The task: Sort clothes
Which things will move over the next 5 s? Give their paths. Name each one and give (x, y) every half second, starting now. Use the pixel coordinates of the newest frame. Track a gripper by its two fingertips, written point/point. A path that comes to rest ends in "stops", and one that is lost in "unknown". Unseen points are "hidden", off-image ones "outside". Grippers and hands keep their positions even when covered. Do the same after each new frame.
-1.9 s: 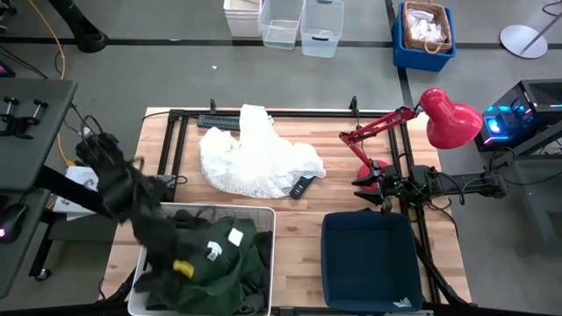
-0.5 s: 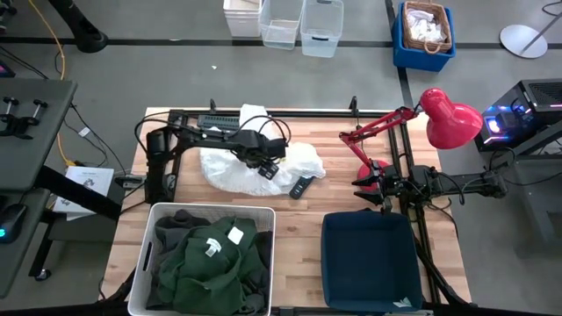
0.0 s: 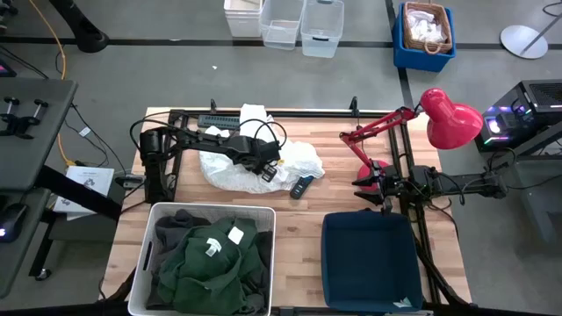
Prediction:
large white garment: (259, 163) (274, 156) (308, 152) (342, 202) (372, 217) (367, 241) (384, 244) (372, 266) (366, 272) stops
left gripper: (266, 163)/(270, 161) (268, 155)/(271, 153) (288, 155)/(289, 152) (319, 190)/(320, 186) (354, 206)/(355, 203) (354, 228)/(356, 225) (374, 233)/(375, 230) (369, 266)/(372, 262) (337, 239)/(354, 228) (293, 164)/(308, 149) (279, 147)/(289, 136)

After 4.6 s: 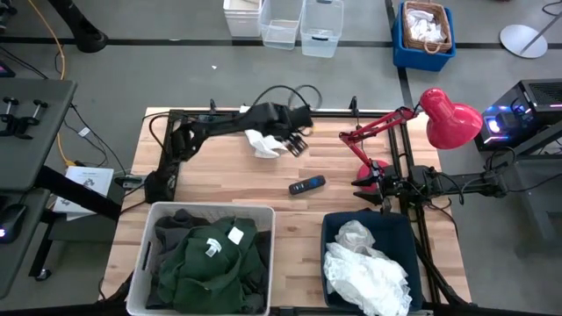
small white cloth: (265, 132) (266, 132) (266, 133) (283, 139) (317, 201) (346, 234) (370, 237) (356, 241) stops
dark green garment: (209, 266) (205, 261) (202, 256) stops
dark gray clothing: (207, 262) (204, 257) (201, 253) stops
left gripper: (284, 147)/(297, 133) (278, 146)/(287, 137) (273, 145)/(278, 141) (280, 139)/(283, 136) (300, 195)/(303, 192) (329, 233)/(330, 230) (361, 248)/(362, 245) (352, 267)/(356, 251) (317, 252)/(327, 236) (266, 180)/(268, 173) (238, 158)/(237, 155)

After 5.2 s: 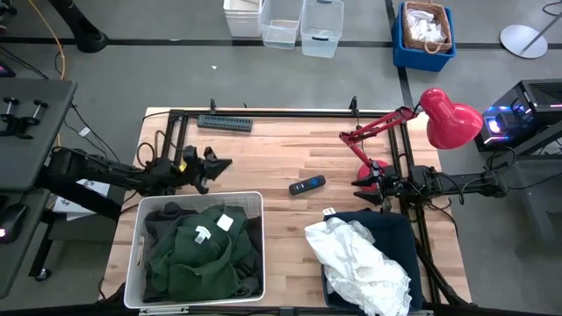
left gripper: (233, 162)/(232, 160) (230, 172)/(230, 170) (228, 182)/(228, 180) (213, 177)/(212, 175) (207, 175)/(206, 172) (208, 175)/(207, 172) (209, 176)/(208, 173) (210, 176)/(209, 174) stops
right gripper: (353, 193)/(351, 183) (353, 193)/(351, 183) (353, 193)/(351, 183) (353, 193)/(351, 183) (353, 193)/(351, 183) (353, 192)/(351, 182) (354, 187)/(352, 176) stops

